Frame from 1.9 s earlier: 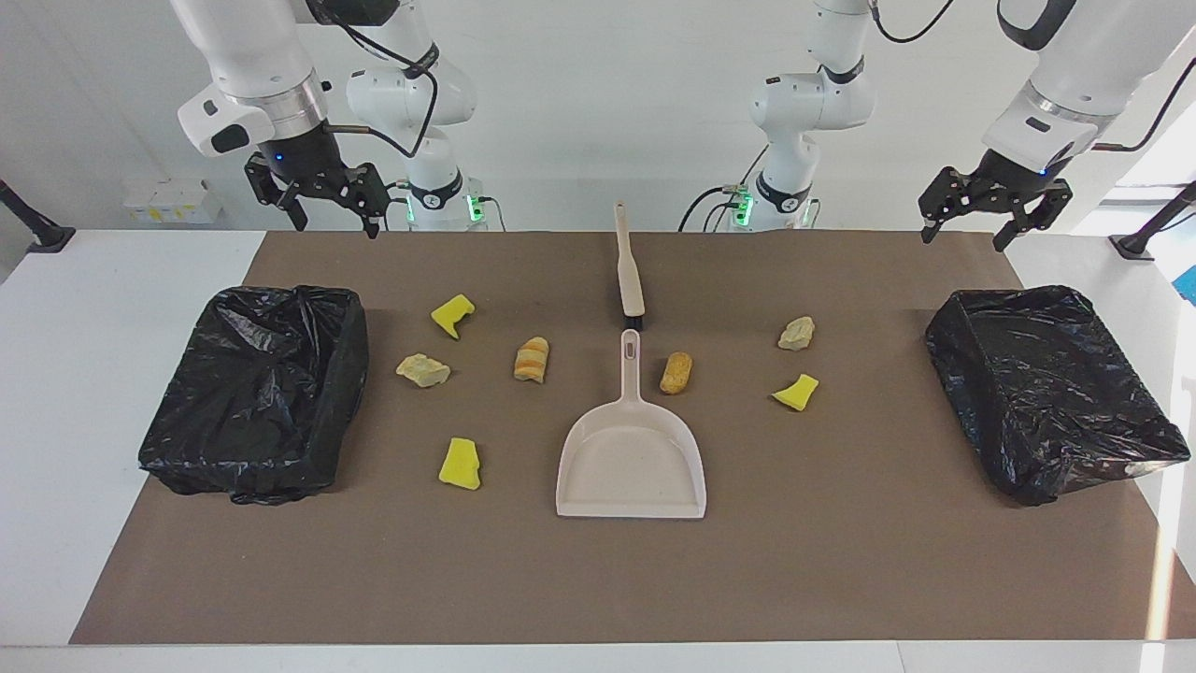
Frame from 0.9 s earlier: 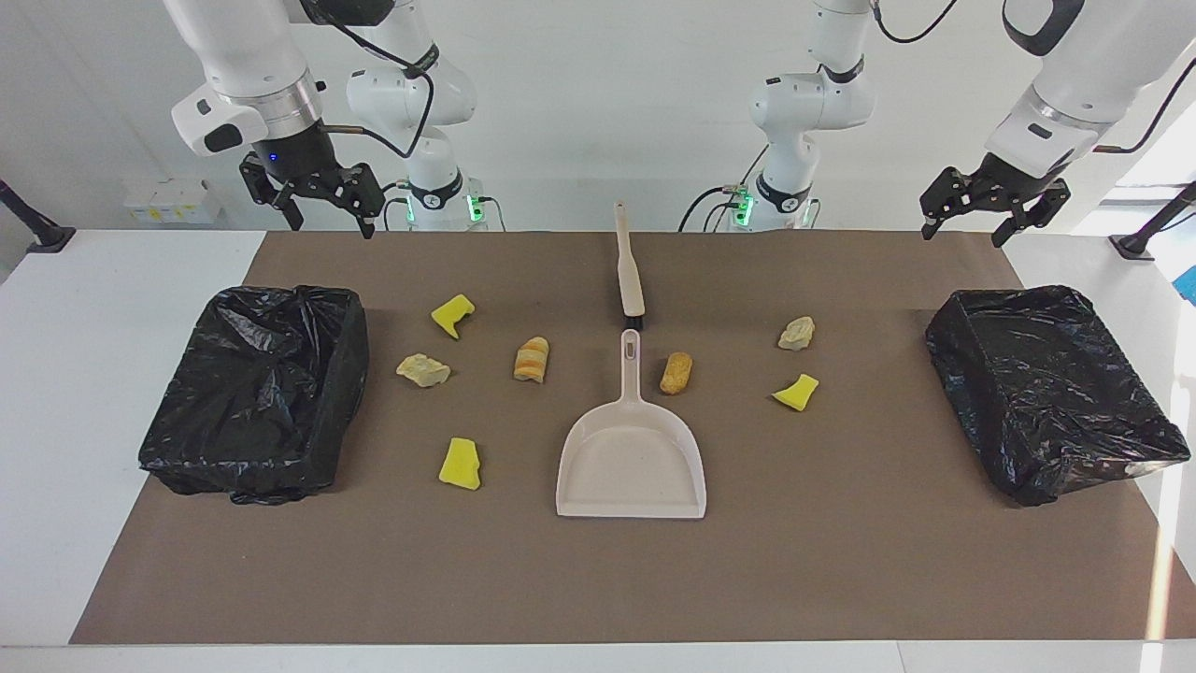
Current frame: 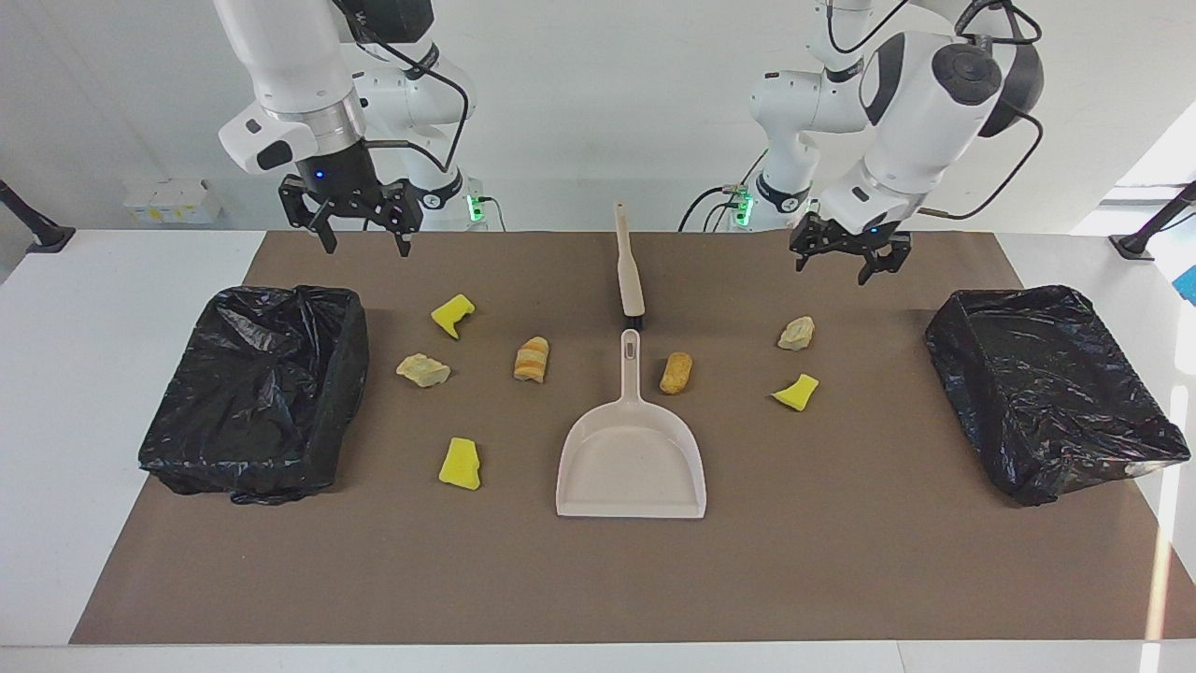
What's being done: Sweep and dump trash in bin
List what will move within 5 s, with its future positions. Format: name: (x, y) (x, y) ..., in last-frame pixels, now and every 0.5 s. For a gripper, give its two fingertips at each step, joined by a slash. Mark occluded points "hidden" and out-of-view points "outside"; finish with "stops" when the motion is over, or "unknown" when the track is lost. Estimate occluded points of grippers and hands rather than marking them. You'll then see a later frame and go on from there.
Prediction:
beige dustpan: (630, 452) (630, 452) (630, 452) (630, 452) (630, 452) (631, 452) (637, 458) (621, 439) (613, 393) (600, 369) (595, 369)
beige hand brush with black bristles: (630, 275) (630, 275) (630, 275) (630, 275) hidden hidden hidden (695, 275) (758, 297) (840, 328) (836, 351)
robot's left gripper: (803, 268)/(860, 279) (702, 262)/(752, 270) (626, 251)/(671, 259) (608, 236)/(650, 243) (608, 240)/(639, 244) (608, 241)/(638, 244) (618, 243)/(630, 243) (643, 228)/(655, 228) (721, 256)/(733, 251) (814, 290)/(825, 285) (811, 312)/(823, 309)
robot's right gripper: (334, 249)/(402, 252) (410, 303)/(475, 304) (496, 352)/(555, 353) (605, 369)/(658, 367) (610, 373)/(662, 372) (612, 371)/(645, 370) (619, 371)/(637, 371) (570, 365)/(589, 361) (545, 330)/(558, 320) (513, 337)/(520, 324) (509, 343)/(513, 330)

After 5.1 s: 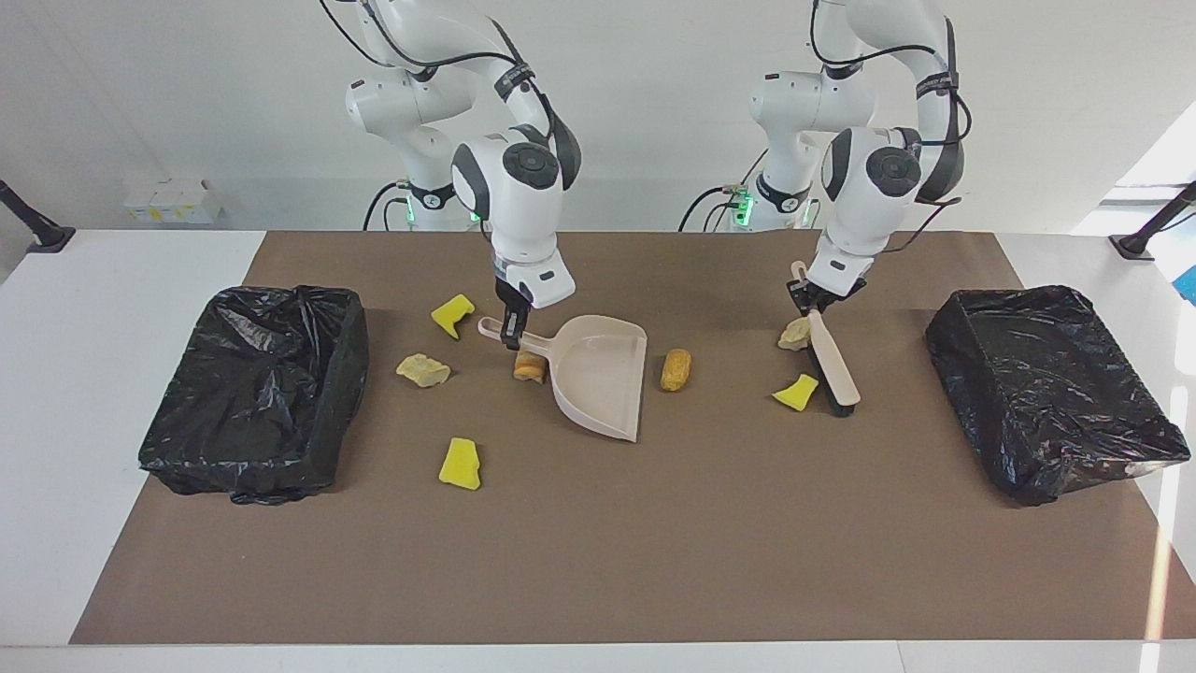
beige dustpan: (594, 370) (620, 375) (645, 380) stops
beige hand brush with black bristles: (830, 355) (761, 359) (696, 347) (694, 342) (741, 327) (786, 310) (818, 294) (799, 318) (748, 351) (678, 347) (669, 336)
brown potato: (676, 370) (675, 366) (661, 352) (643, 350) (643, 350) (643, 350) (643, 350) (643, 350) (643, 350) (624, 365) (619, 368)
yellow sponge piece: (796, 393) (744, 401) (687, 396) (682, 397) (736, 382) (786, 363) (821, 343) (793, 364) (736, 396) (673, 407) (652, 408)
pale beige food scrap: (796, 333) (797, 333) (794, 333) (794, 333) (794, 333) (794, 333) (794, 333) (778, 330) (730, 353) (652, 366) (648, 375)
robot's left gripper: (806, 314)/(819, 311) (750, 317)/(762, 318) (680, 304)/(692, 306) (672, 298)/(684, 298) (705, 285)/(717, 281) (756, 268)/(767, 262) (782, 259)/(792, 253) (774, 281)/(786, 279) (725, 318)/(737, 317) (656, 307)/(668, 308) (646, 295)/(658, 295)
robot's right gripper: (513, 347)/(517, 334) (540, 363)/(542, 350) (562, 372)/(563, 358) stops

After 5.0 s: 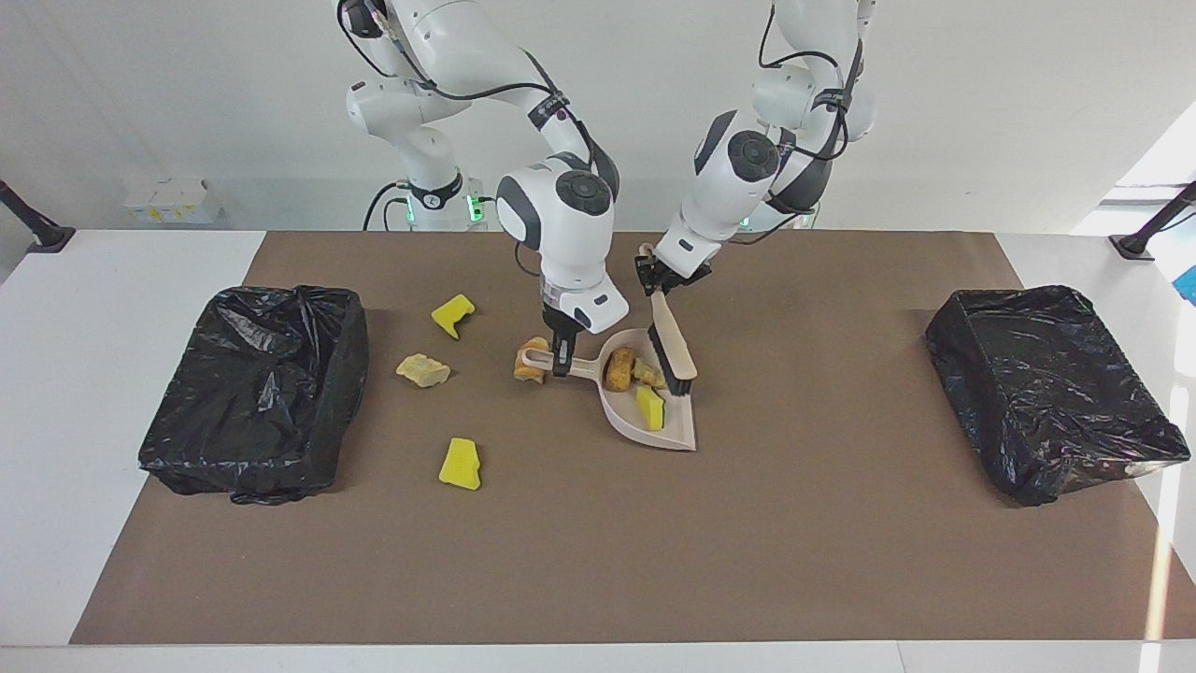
beige dustpan: (641, 385) (634, 392) (616, 396) (559, 386) (478, 365) (352, 349) (243, 330) (242, 351) (248, 355) (253, 343) (236, 332)
beige hand brush with black bristles: (669, 335) (696, 325) (744, 331) (735, 324) (687, 300) stops
brown potato: (619, 368) (611, 374) (593, 378) (537, 367) (460, 346) (333, 331) (226, 311) (228, 327) (268, 335) (317, 348) (314, 350)
yellow sponge piece: (650, 408) (641, 415) (621, 421) (564, 412) (482, 393) (349, 376) (241, 355) (240, 373) (255, 381) (277, 380) (262, 369)
pale beige food scrap: (648, 376) (645, 381) (626, 385) (572, 374) (495, 352) (367, 336) (261, 319) (265, 338) (301, 353) hidden hidden
robot's left gripper: (647, 294)/(660, 294) (664, 285)/(677, 283) (724, 297)/(737, 294) (710, 272)/(723, 272) (662, 258)/(674, 257) (667, 266)/(682, 265) (687, 290)/(730, 285) (771, 316)/(819, 313) (862, 336)/(916, 331) (887, 299)/(946, 299) (887, 298)/(947, 298)
robot's right gripper: (560, 375)/(561, 361) (551, 379)/(553, 365) (532, 383)/(536, 368) (482, 370)/(488, 355) (380, 350)/(387, 334) (244, 337)/(253, 321) (123, 303)/(133, 289) (123, 315)/(135, 300) (142, 316)/(153, 301) (152, 293)/(164, 278) (133, 278)/(145, 262)

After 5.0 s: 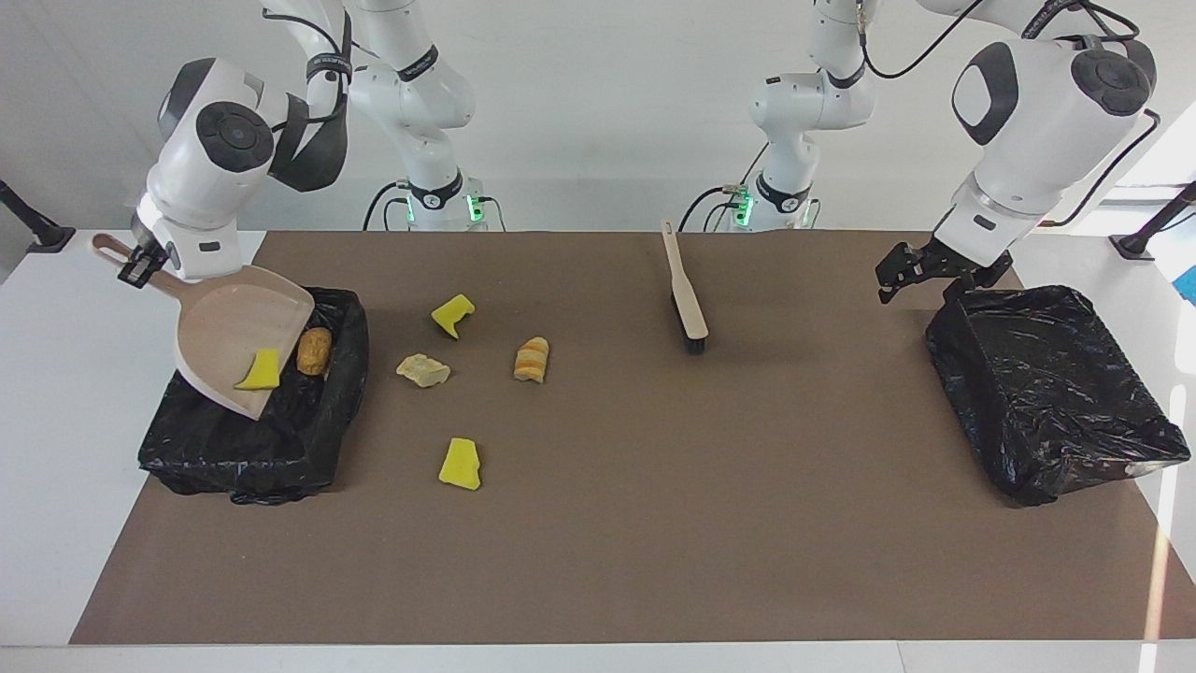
beige dustpan: (235, 333) (241, 320) (230, 313) (250, 309) (239, 310) (244, 311) (333, 351) (385, 392) (466, 427) (577, 435) (678, 445)
yellow sponge piece: (262, 370) (269, 354) (263, 349) (291, 353) (284, 370) stops
robot's left gripper: (887, 298)/(947, 298) (887, 298)/(947, 298) (887, 298)/(947, 298) (887, 298)/(947, 298) (887, 298)/(947, 298) (887, 298)/(947, 298) (887, 298)/(947, 298) (888, 295)/(949, 295) (891, 295)/(951, 295) (901, 305)/(961, 304) (912, 326)/(974, 327)
robot's right gripper: (133, 278)/(145, 262) (147, 257)/(158, 240) (145, 245)/(156, 229) (187, 246)/(195, 230) (176, 244)/(185, 228) (164, 237)/(175, 222) (244, 282)/(257, 268) (309, 301)/(328, 292) (418, 327)/(439, 322) (561, 335)/(580, 334) (659, 356)/(677, 355)

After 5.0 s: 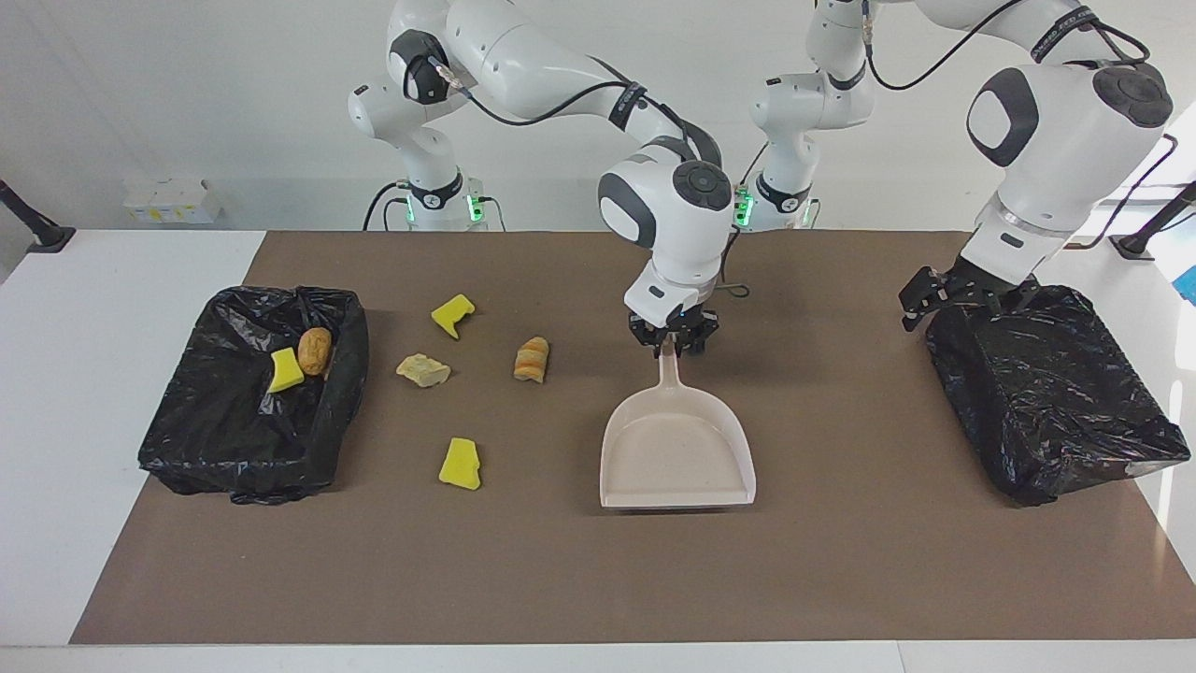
beige dustpan: (676, 445) (698, 441) (706, 442) (706, 443) (706, 443) (706, 443) (706, 443) (706, 443) (704, 444) (723, 460) (797, 489)
robot's left gripper: (911, 326)/(973, 326) (907, 340)/(967, 342) (898, 358)/(958, 359) (872, 383)/(930, 386) (803, 406)/(861, 411) (698, 384)/(750, 385) (681, 351)/(719, 352) (676, 349)/(708, 351) (685, 352)/(702, 353) (705, 361)/(722, 363) (792, 389)/(811, 392)
robot's right gripper: (656, 355)/(674, 355) (682, 349)/(700, 348) (685, 359)/(702, 358) (669, 362)/(718, 358) (544, 346)/(606, 349) (398, 293)/(463, 299) (342, 238)/(407, 248) (310, 243)/(374, 253) (304, 249)/(370, 259) (306, 251)/(371, 259) (328, 251)/(395, 257)

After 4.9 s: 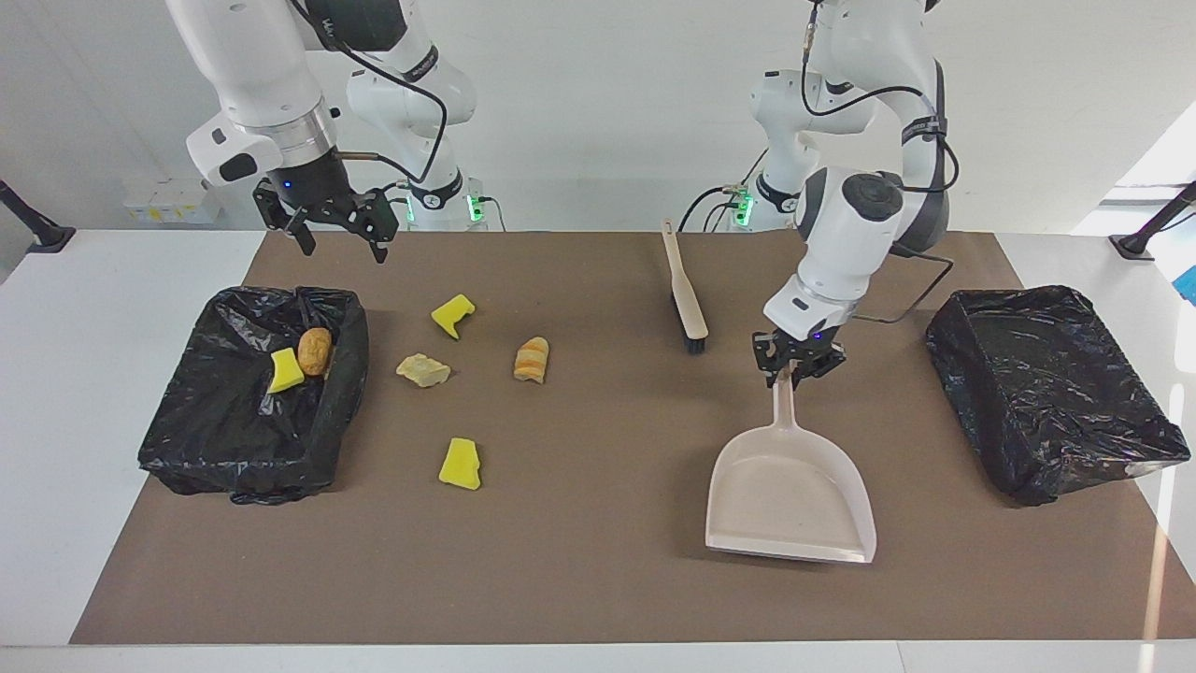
beige dustpan: (789, 488) (829, 493) (862, 449) (849, 409) (845, 397) (843, 391) (841, 396) (805, 412) (757, 418) (721, 399) (704, 386)
beige hand brush with black bristles: (686, 299) (686, 299) (686, 299) (686, 299) (686, 299) (683, 301) (670, 314) (587, 335) (495, 323) (435, 299) (447, 276)
robot's left gripper: (771, 385)/(790, 387) (846, 391)/(866, 398) (922, 372)/(939, 384) (945, 362)/(954, 377) (946, 359)/(953, 375) (943, 360)/(951, 375) (942, 361)/(950, 376) (899, 368)/(908, 383) (846, 369)/(855, 384) (807, 356)/(815, 370) (794, 345)/(802, 359)
robot's right gripper: (314, 251)/(380, 258) (450, 240)/(513, 235) (575, 237)/(628, 231) (645, 246)/(692, 245) (651, 253)/(690, 252) (666, 256)/(680, 256) (663, 266)/(676, 266) (599, 290)/(613, 292) (511, 265)/(524, 270) (463, 249)/(474, 256) (475, 224)/(485, 232)

